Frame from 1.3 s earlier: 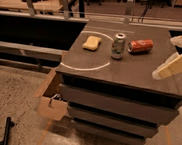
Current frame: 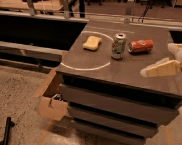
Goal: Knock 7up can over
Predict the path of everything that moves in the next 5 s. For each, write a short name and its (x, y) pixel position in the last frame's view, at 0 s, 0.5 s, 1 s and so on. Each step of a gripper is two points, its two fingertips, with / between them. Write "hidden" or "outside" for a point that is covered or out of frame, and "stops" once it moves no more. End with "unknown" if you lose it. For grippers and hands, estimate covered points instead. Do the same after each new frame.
green and silver 7up can: (119, 46) (119, 46) (119, 46) (119, 46) (119, 46) (118, 46) (116, 47) (117, 46) (122, 42) (126, 38) (128, 38)
robot gripper with yellow fingers: (142, 73)/(169, 46) (133, 69)/(159, 44) (124, 65)/(150, 41) (119, 62)/(142, 39) (114, 59)/(136, 36) (110, 56)/(129, 36) (108, 52)/(121, 38) (108, 49)/(117, 38) (113, 45)/(122, 34) (117, 43)/(125, 31) (120, 45)/(124, 30)

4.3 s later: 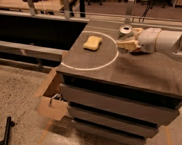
green and silver 7up can: (125, 39) (127, 38) (129, 37) (125, 37) (108, 40) (98, 42) (102, 42) (107, 44) (109, 46) (112, 48) (115, 50)
robot gripper with yellow fingers: (116, 43)/(125, 31) (119, 45)/(124, 30) (122, 47)/(124, 29) (120, 49)/(118, 29) (107, 52)/(101, 32) (100, 54)/(91, 34) (103, 55)/(95, 34) (109, 55)/(99, 37) (112, 57)/(102, 40) (115, 59)/(104, 44) (119, 59)/(107, 45)

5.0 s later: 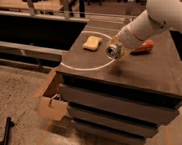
green and silver 7up can: (115, 50) (115, 53) (114, 56) (114, 57) (115, 57) (117, 58) (123, 61) stops
robot gripper with yellow fingers: (119, 59)/(107, 45) (118, 62)/(105, 49) (117, 65)/(104, 54) (118, 66)/(104, 55) (119, 66)/(105, 56) (122, 67)/(103, 54) (132, 70)/(97, 48) (133, 70)/(98, 47) (139, 69)/(104, 45) (146, 69)/(113, 40) (156, 70)/(131, 32)

